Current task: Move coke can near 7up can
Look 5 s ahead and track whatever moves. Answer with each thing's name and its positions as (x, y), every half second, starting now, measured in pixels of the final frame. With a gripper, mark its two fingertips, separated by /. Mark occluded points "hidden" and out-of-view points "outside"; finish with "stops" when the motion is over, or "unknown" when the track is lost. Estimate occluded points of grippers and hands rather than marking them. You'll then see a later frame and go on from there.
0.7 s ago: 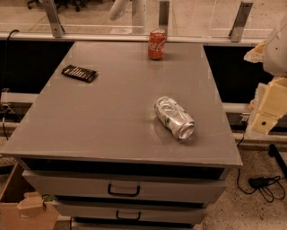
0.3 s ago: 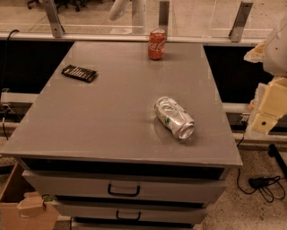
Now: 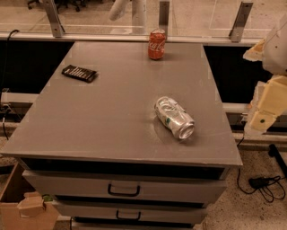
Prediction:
robot gripper: (251, 133)/(245, 56) (222, 107)/(221, 46) (205, 93)/(208, 39) (193, 85)/(201, 34) (182, 80)/(196, 36) (170, 74)/(190, 38) (157, 64)/(179, 35) (147, 55)/(169, 32) (143, 47)/(161, 31) (142, 45)/(154, 34) (142, 42)/(148, 35)

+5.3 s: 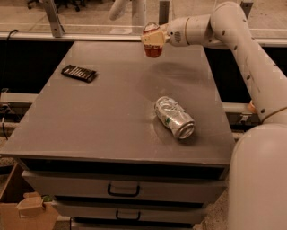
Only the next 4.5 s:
red coke can: (152, 40) (152, 40) (155, 44) (161, 50) (167, 58) (172, 68) (174, 76) (173, 82) stops
robot gripper: (143, 39)/(147, 32) (142, 39)/(146, 32) (145, 43)/(150, 35) (150, 49)/(155, 41) (156, 57)/(161, 48) (161, 66)/(166, 57) (163, 74)/(168, 65) (162, 82)/(169, 70) (161, 89)/(173, 71) (172, 77)/(194, 54)

